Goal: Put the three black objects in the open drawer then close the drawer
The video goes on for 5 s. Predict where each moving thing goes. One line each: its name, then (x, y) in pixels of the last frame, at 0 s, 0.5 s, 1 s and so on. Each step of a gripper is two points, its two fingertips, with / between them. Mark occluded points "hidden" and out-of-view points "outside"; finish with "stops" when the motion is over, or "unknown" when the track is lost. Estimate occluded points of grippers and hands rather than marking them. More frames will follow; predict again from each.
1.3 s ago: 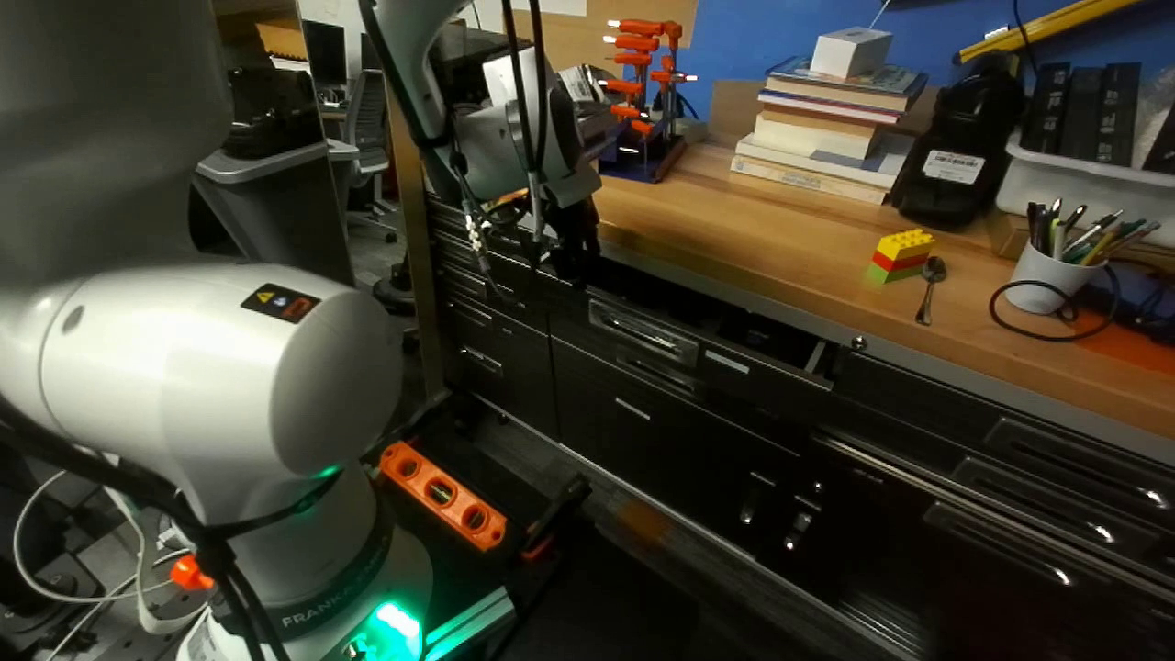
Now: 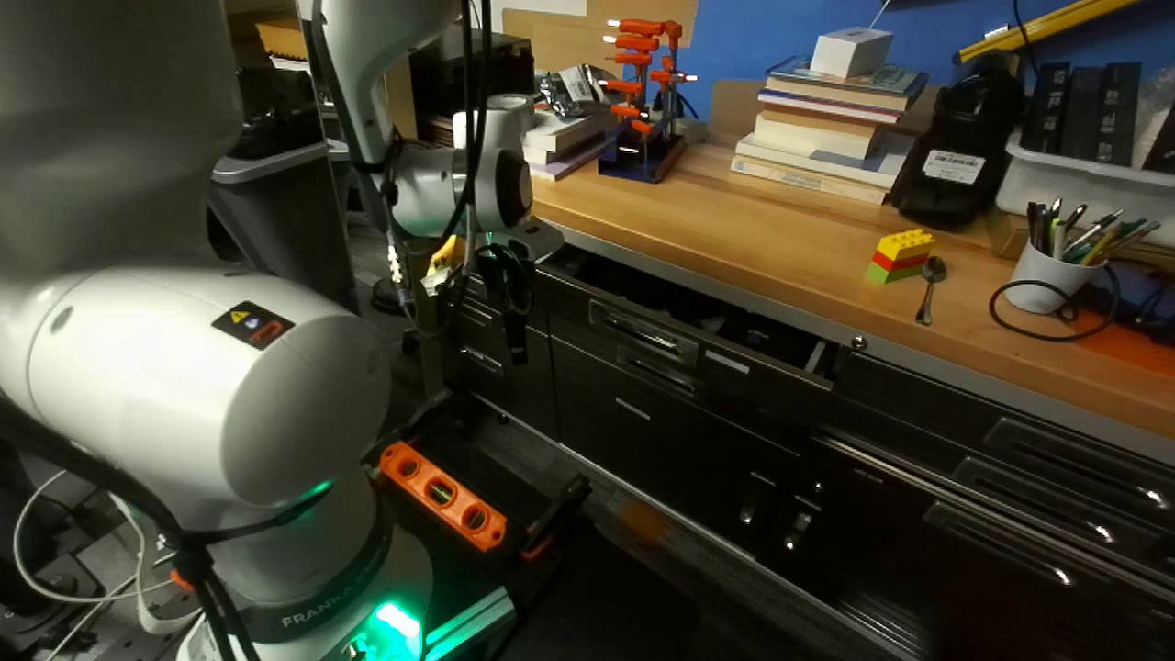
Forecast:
gripper: (521, 361)/(517, 333) (544, 367)/(548, 340) (544, 368)/(565, 341) (545, 346)/(572, 322) (544, 336)/(571, 312) (545, 339)/(571, 314) (564, 355)/(577, 327) (576, 329)/(572, 301) (588, 282)/(564, 257) (570, 206)/(522, 180) (543, 183)/(476, 161)

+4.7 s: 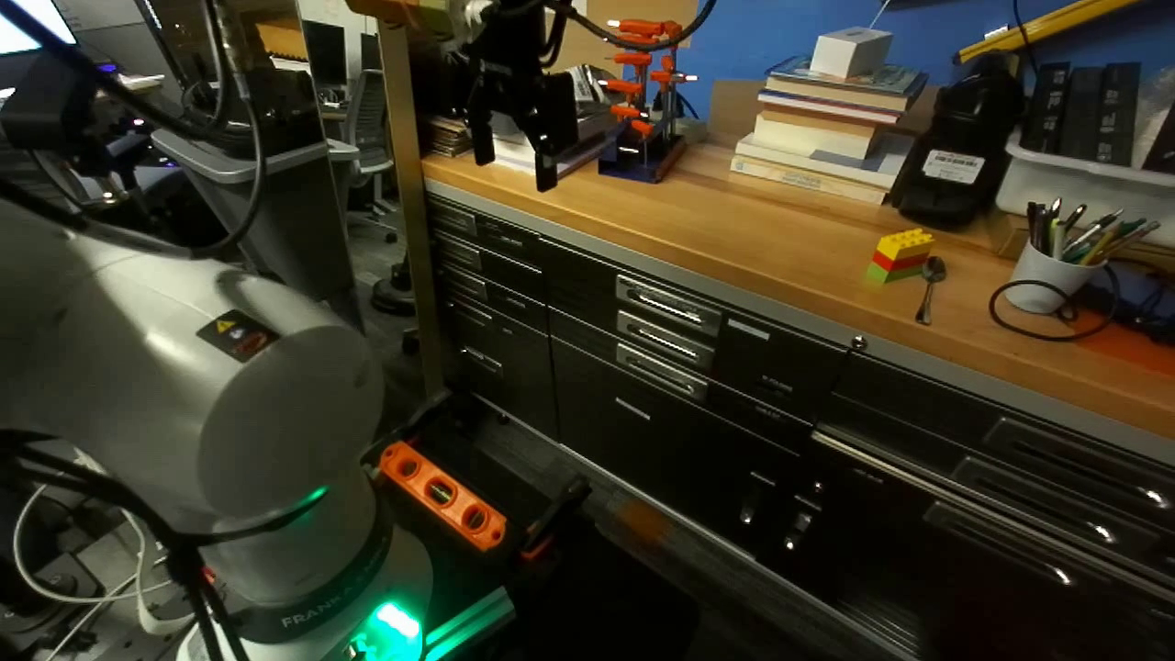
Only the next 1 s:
gripper: (550, 187)/(493, 165) (537, 186)/(467, 163) (530, 196)/(459, 171)

